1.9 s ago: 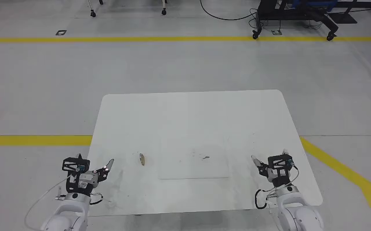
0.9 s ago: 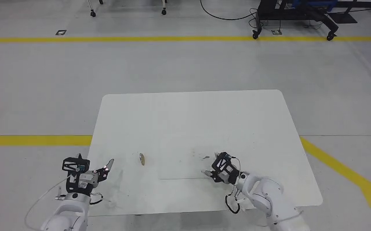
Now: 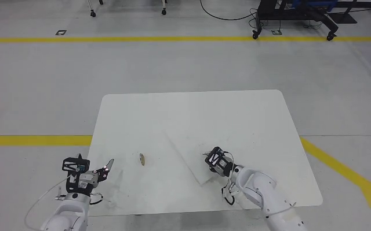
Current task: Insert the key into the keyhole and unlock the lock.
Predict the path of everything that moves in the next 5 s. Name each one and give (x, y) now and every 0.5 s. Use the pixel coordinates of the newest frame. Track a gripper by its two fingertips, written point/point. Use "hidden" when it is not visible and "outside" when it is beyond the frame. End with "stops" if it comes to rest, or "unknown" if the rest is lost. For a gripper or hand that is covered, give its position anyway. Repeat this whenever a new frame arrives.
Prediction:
small metal key: (206, 154) (206, 159) (205, 163) (207, 161) (212, 155) (219, 152) (221, 152) (212, 153) (203, 153) (202, 155) (202, 158)
clear rectangular plate: (199, 147) (198, 152) (196, 156) (194, 158) stops
robot's left gripper: (78, 156)/(115, 161) (78, 156)/(115, 161) (116, 143)/(151, 165) (161, 144)/(185, 170) (169, 144)/(189, 168) (166, 135)/(192, 156) (157, 132)/(187, 152) (181, 140)/(189, 156) (193, 148)/(197, 158) (198, 151)/(201, 157) (200, 154)/(200, 154)
robot's right gripper: (204, 155)/(204, 155) (205, 160)/(205, 159) (203, 165)/(203, 165) (202, 166)/(203, 165) (203, 164)/(203, 164) (220, 151)/(221, 150) (223, 153)/(223, 153) (214, 153)/(214, 152) (205, 153)/(205, 153) (202, 155)/(203, 155) (203, 161)/(203, 161)

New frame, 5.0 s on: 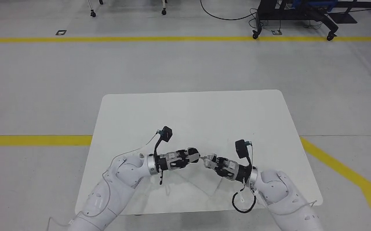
small metal key: (202, 158) (202, 160) (201, 162) (201, 163) (212, 152) (214, 150) stops
brass padlock: (142, 159) (142, 159) (142, 159) (142, 159) (142, 159) (142, 159) (142, 159) (145, 157) (148, 153) stops
robot's left gripper: (200, 154)/(200, 154) (200, 157)/(200, 157) (200, 159)/(200, 159) (196, 155)/(199, 163) (137, 138)/(160, 159) (130, 153)/(154, 158) (135, 154)/(148, 156) (138, 154)/(138, 154) (151, 148)/(151, 148) (150, 148)/(151, 149) (146, 148)/(152, 152)
robot's right gripper: (203, 161)/(203, 161) (204, 168)/(206, 160) (201, 167)/(201, 166) (201, 166)/(201, 165) (214, 152)/(214, 152) stops

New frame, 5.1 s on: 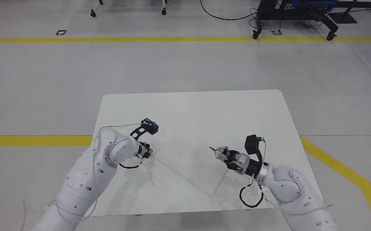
small metal key: (214, 150) (214, 150) (214, 150) (212, 135) (211, 121) (206, 115) (202, 115) (206, 113) (206, 119) (202, 126) (200, 131)
brass padlock: (148, 151) (155, 145) (164, 151) (176, 142) (188, 133) (193, 128) (188, 126) (184, 124) (184, 126) (185, 128) (187, 129)
robot's left gripper: (147, 150)/(150, 152) (154, 142)/(154, 142) (163, 148)/(163, 148) (181, 125)/(181, 125) (187, 127)/(187, 127) (196, 128)/(196, 128) (194, 124)/(194, 124) (187, 117)/(187, 117) (190, 121)/(190, 121) (187, 125)/(187, 125) (192, 128)/(192, 128)
robot's right gripper: (214, 152)/(214, 152) (214, 152)/(214, 152) (214, 152)/(214, 152) (215, 128)/(215, 128) (213, 123)/(213, 123) (200, 120)/(200, 120) (193, 127)/(193, 127) (209, 116)/(209, 116) (207, 118)/(207, 117) (206, 134)/(206, 134) (201, 137)/(201, 137)

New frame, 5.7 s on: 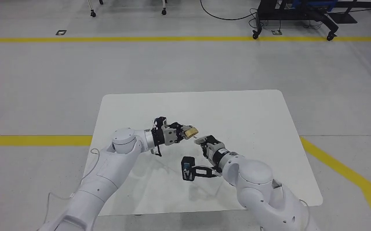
robot's right gripper: (199, 140)/(199, 139) (199, 140)/(199, 140) (198, 140)/(198, 140) (200, 139)/(200, 139) (202, 139)/(202, 139) (202, 139)/(202, 139) (201, 140)/(201, 139) (200, 140)/(200, 140) (199, 141)/(199, 141) (198, 141)/(198, 140) (201, 150)/(199, 130)

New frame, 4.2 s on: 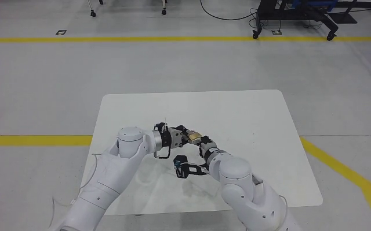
small metal key: (197, 139) (194, 138) (189, 137) (190, 138) (192, 139) (193, 138) (191, 133) (192, 128) (194, 127) (195, 128) (196, 125)
brass padlock: (193, 135) (190, 134) (184, 133) (186, 133) (187, 132) (188, 131) (186, 126) (185, 123) (186, 122) stops
robot's left gripper: (196, 133)/(196, 133) (194, 132)/(194, 132) (187, 132)/(187, 132) (185, 122)/(185, 121) (191, 126)/(191, 126) (192, 128)/(192, 128) (188, 123)/(188, 123) (182, 117)/(182, 117) (186, 117)/(186, 117) (188, 118)/(188, 118) (186, 116)/(186, 116)
robot's right gripper: (199, 141)/(199, 140) (199, 148)/(197, 132) (200, 150)/(199, 131) (194, 151)/(194, 151) (191, 150)/(191, 149) (192, 148)/(192, 147) (193, 160)/(195, 132) (196, 150)/(208, 116) (194, 134)/(197, 126) (193, 131)/(195, 125) (194, 127)/(194, 126)

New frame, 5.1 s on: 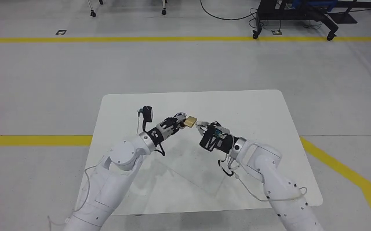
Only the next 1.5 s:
small metal key: (196, 124) (194, 124) (189, 141) (185, 159)
brass padlock: (187, 120) (184, 121) (185, 136) (186, 152)
robot's left gripper: (185, 116)/(185, 115) (181, 114)/(181, 114) (187, 150)/(188, 150) (163, 143)/(186, 143)
robot's right gripper: (195, 125)/(195, 124) (197, 124)/(198, 122) (210, 128)/(234, 98) (210, 129)/(234, 98)

